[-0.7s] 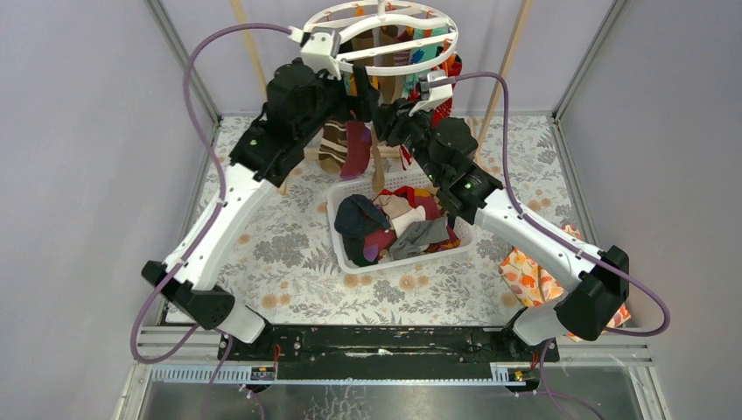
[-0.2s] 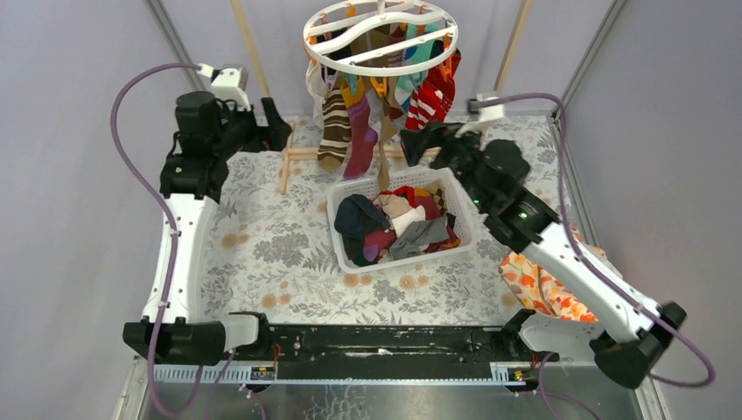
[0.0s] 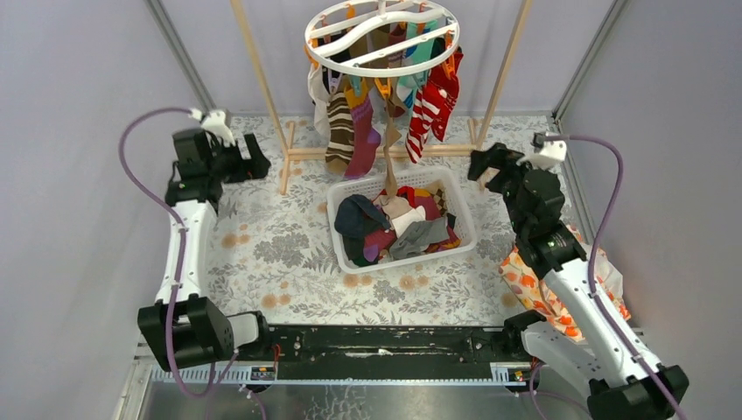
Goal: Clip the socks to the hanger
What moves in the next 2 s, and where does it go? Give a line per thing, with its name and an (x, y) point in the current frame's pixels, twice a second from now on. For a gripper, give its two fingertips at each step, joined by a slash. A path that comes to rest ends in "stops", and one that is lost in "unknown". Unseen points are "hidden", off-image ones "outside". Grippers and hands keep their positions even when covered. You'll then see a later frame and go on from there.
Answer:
robot's left gripper: (239, 165)/(271, 162) (256, 196)/(285, 195) (253, 182)/(282, 180) (270, 208)/(300, 208) (265, 199)/(295, 198)
robot's right gripper: (473, 151)/(506, 161) (520, 207)/(547, 228) (519, 217)/(546, 236) (498, 207)/(528, 217) (492, 198)/(522, 206)

